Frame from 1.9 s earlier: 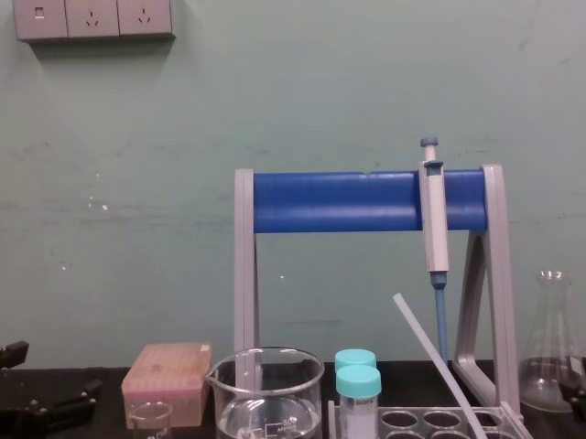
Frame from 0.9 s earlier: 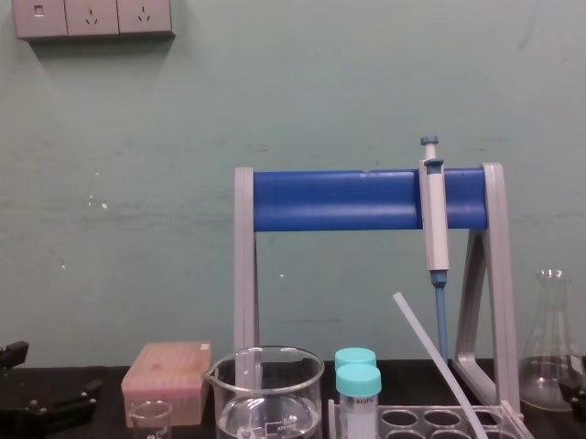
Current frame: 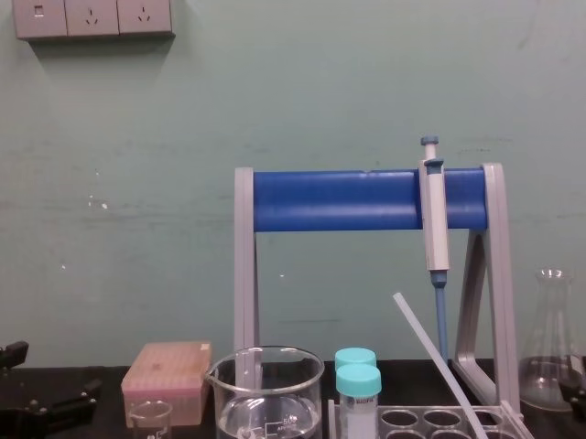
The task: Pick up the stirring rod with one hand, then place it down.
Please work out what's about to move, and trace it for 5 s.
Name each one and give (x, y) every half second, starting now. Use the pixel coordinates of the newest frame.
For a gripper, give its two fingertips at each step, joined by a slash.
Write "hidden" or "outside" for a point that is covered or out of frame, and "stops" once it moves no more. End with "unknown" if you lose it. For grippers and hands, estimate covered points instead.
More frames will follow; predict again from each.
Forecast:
white translucent stirring rod: (459, 399) (459, 399) (459, 399) (459, 399) (459, 399) (459, 399) (459, 399) (460, 398) (462, 396) (458, 342) (464, 207)
right gripper: (561, 384)/(584, 340) (553, 371)/(584, 326) (490, 339)/(539, 288) (435, 328)/(483, 284) (405, 347)/(447, 312) (398, 353)/(439, 320) (398, 352)/(436, 322) (406, 346)/(429, 326) (415, 340)/(429, 329) (422, 281)/(431, 276) (449, 139)/(460, 135)

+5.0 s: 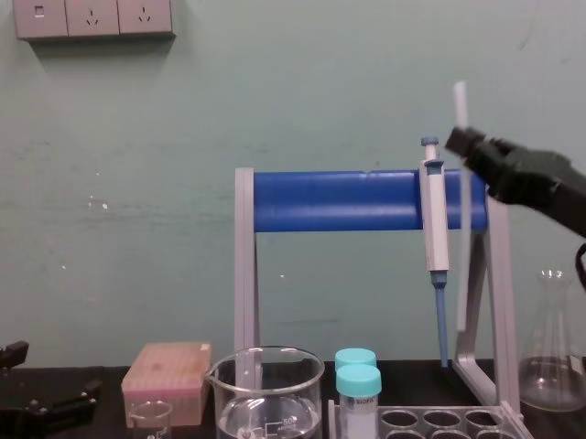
white translucent stirring rod: (464, 207) (497, 228) stops
right gripper: (449, 139)/(460, 135) (486, 161)/(500, 157) stops

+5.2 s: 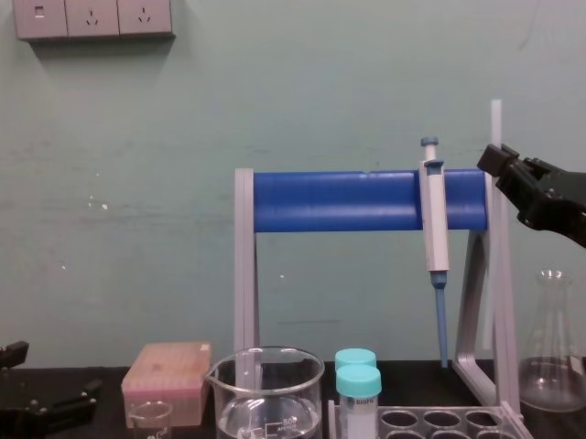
white translucent stirring rod: (494, 224) (494, 262) (488, 315) (480, 337) (475, 363) (476, 380) (474, 384) (468, 390) (460, 399) stops
right gripper: (482, 157)/(495, 154) (477, 197)/(490, 193) (462, 250)/(476, 246) (452, 272)/(465, 268) (446, 298)/(458, 293) (443, 315)/(455, 309) (440, 318)/(453, 309) (434, 321)/(453, 303) (426, 327)/(456, 298) (432, 289)/(472, 257) (481, 268)/(531, 245)

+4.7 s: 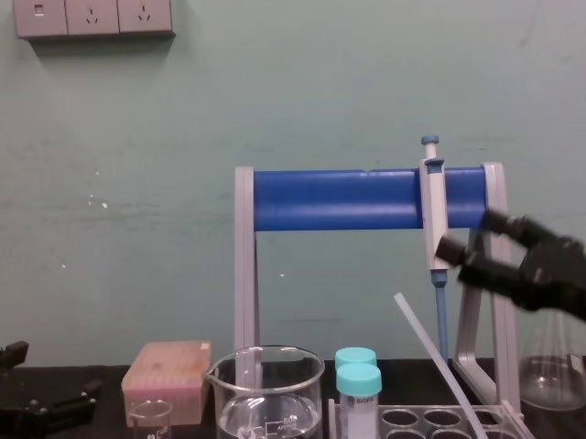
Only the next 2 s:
right gripper: (439, 247)/(483, 219) (508, 283)/(563, 262) (505, 333)/(559, 311) (504, 340)/(559, 318) (504, 338)/(559, 316)

